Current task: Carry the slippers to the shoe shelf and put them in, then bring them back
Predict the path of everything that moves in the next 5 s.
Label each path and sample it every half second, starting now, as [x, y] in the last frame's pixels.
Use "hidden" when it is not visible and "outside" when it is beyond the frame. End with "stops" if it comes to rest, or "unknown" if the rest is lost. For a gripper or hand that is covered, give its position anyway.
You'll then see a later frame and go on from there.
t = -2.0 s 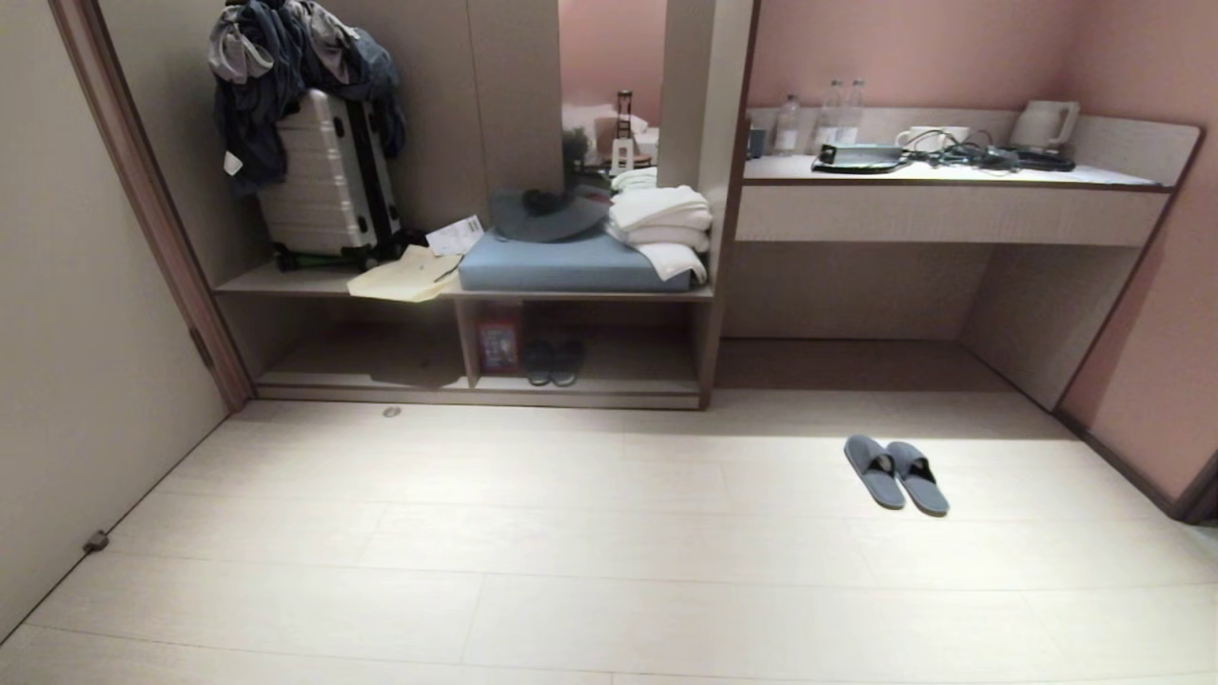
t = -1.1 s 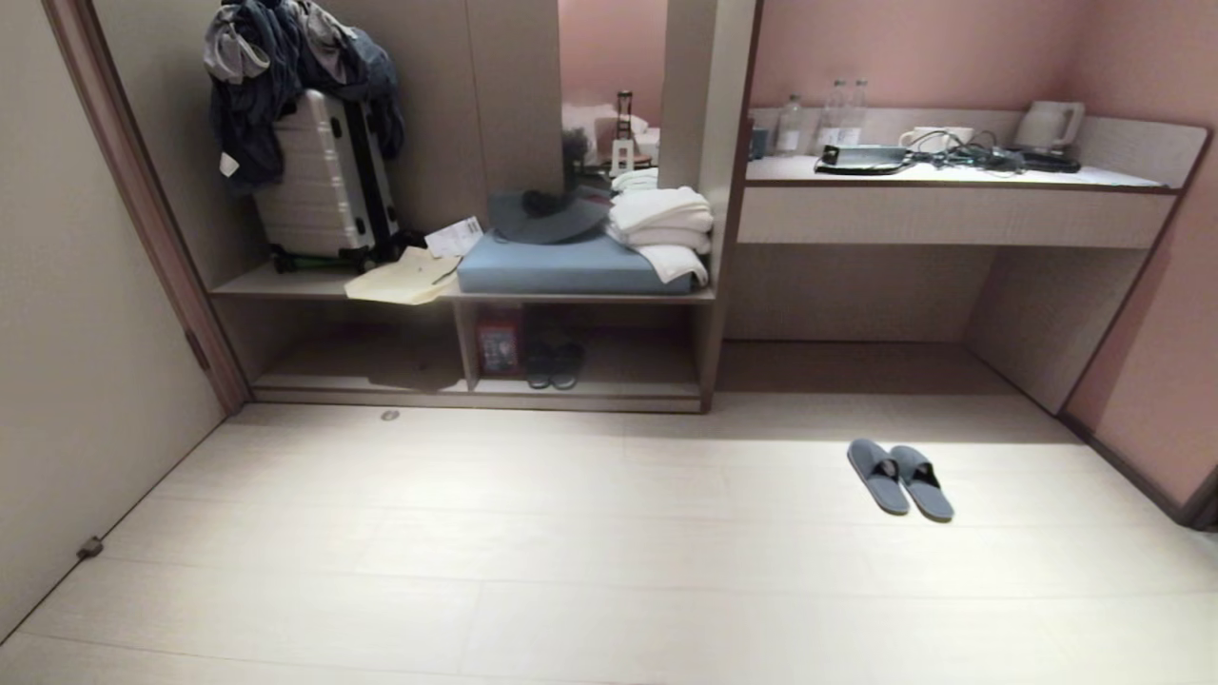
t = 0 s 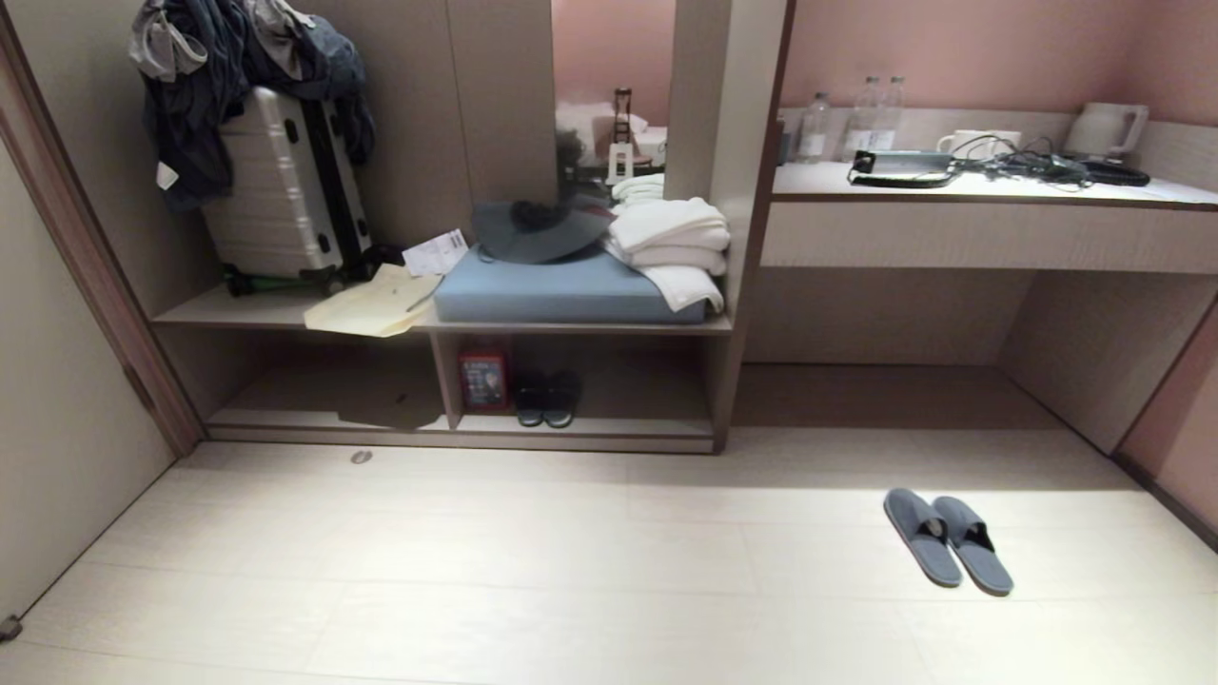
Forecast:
gray fabric slipper: [921, 535] [948, 570] [960, 586] [949, 592] [915, 596] [873, 600] [830, 602] [787, 604] [765, 597] [762, 582] [760, 565]
gray fabric slipper: [972, 544] [1002, 580] [1016, 595] [1006, 601] [972, 607] [930, 611] [887, 615] [843, 618] [820, 610] [817, 595] [815, 578]

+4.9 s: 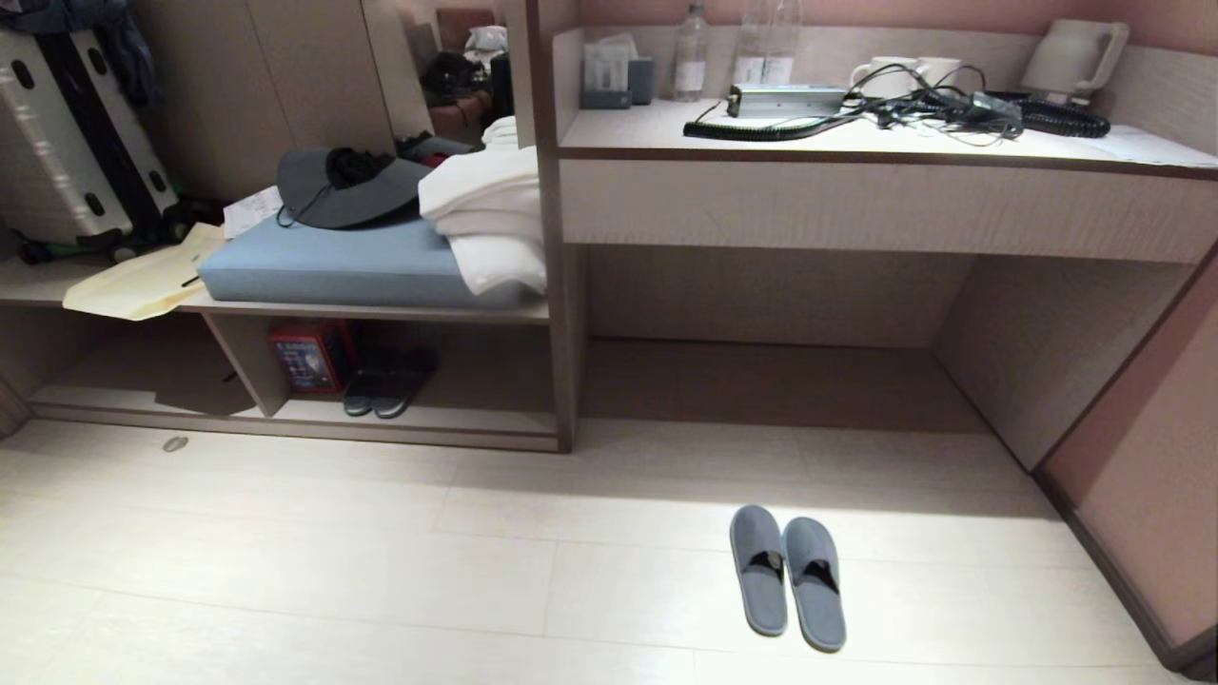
gray fabric slipper: [759, 569] [763, 540] [766, 510] [772, 482] [782, 455] [791, 428] [803, 401] [819, 373] [839, 344] [866, 314] [894, 288]
gray fabric slipper: [814, 582] [819, 554] [824, 525] [832, 498] [843, 471] [853, 445] [869, 418] [887, 392] [913, 365] [946, 337] [978, 315]

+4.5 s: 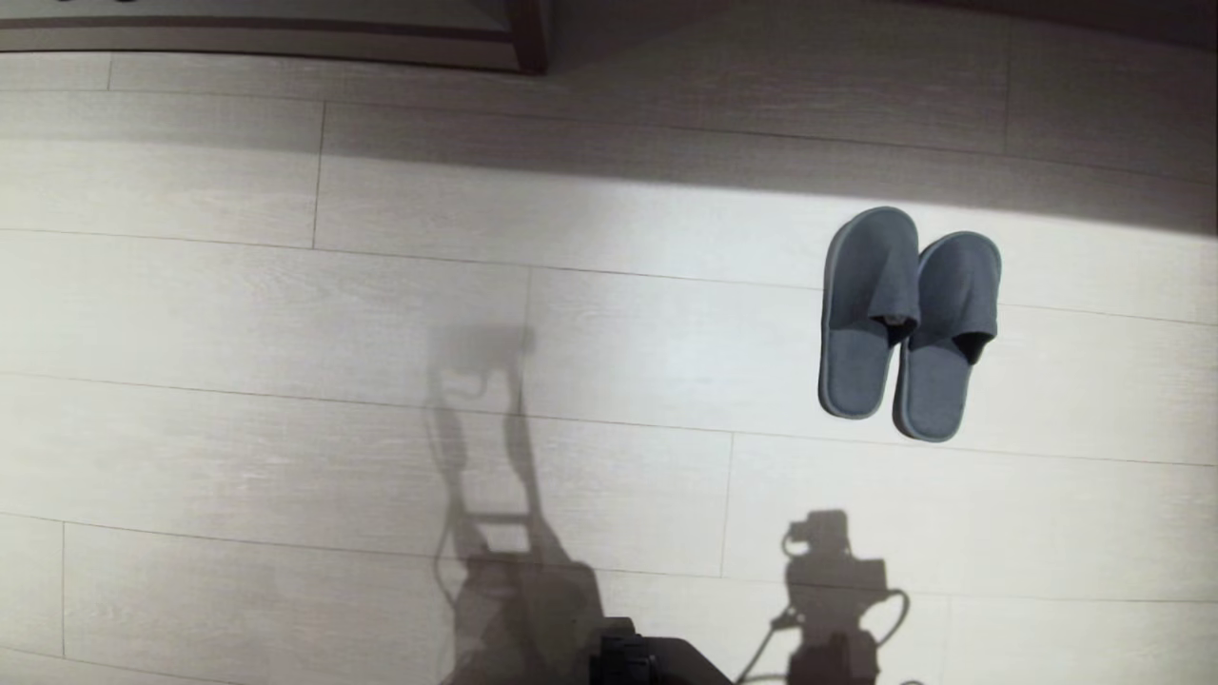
gray fabric slipper: [868, 312] [896, 287] [925, 261] [940, 247] stops
gray fabric slipper: [948, 335] [980, 313] [1012, 291] [1030, 280] stops
robot's right gripper: outside outside outside outside [1161, 509] [1043, 410] [1021, 355] [1012, 319] [1012, 302] [1001, 278] [1000, 265]

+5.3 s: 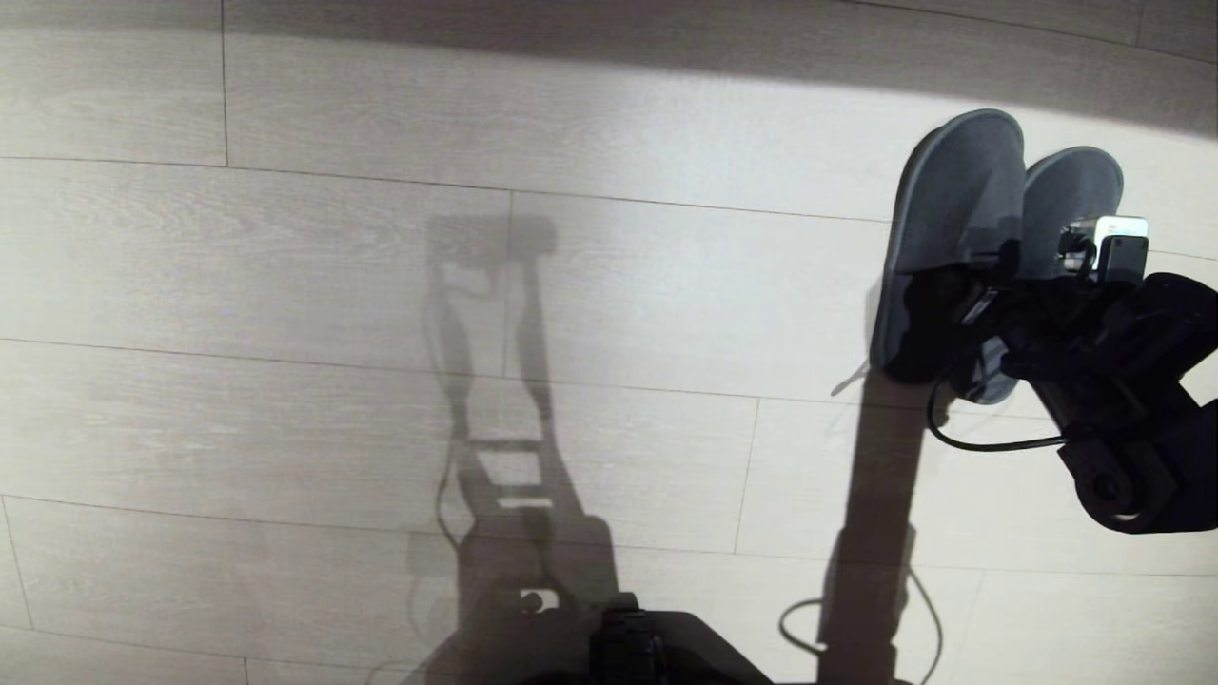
gray fabric slipper: [948, 245] [957, 242] [967, 239] [991, 259] [1075, 374] [1156, 483] [1209, 561] [1211, 621] hidden hidden hidden
gray fabric slipper: [1039, 274] [1047, 272] [1055, 270] [1077, 285] [1151, 370] [1210, 438] hidden hidden hidden hidden hidden
robot's right gripper: [1005, 265] [1005, 255] [1015, 255] [1039, 265] [1103, 348] outside outside outside stops

